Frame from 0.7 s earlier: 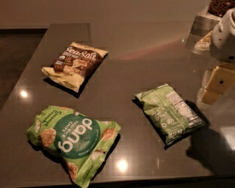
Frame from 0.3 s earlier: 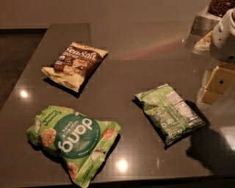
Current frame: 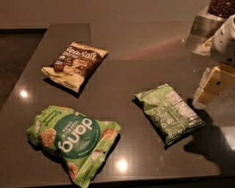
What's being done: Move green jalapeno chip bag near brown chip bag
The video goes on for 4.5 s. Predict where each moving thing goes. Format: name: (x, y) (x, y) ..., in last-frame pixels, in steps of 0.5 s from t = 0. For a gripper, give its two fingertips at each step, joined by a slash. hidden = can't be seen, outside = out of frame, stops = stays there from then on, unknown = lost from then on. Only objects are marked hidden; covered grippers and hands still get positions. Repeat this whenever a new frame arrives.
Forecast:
green jalapeno chip bag: (169, 113) (169, 113) (169, 113) (169, 113) (169, 113) (166, 108) (155, 91) (141, 76) (127, 71) (118, 67)
robot gripper: (196, 107)/(195, 52) (183, 107)/(195, 66) (169, 109)/(189, 77) (161, 109)/(180, 84) (153, 109)/(170, 90) (154, 99)/(159, 94) (145, 81)/(149, 77) (132, 65)/(135, 62) (119, 61)/(122, 58) (110, 58)/(113, 55)

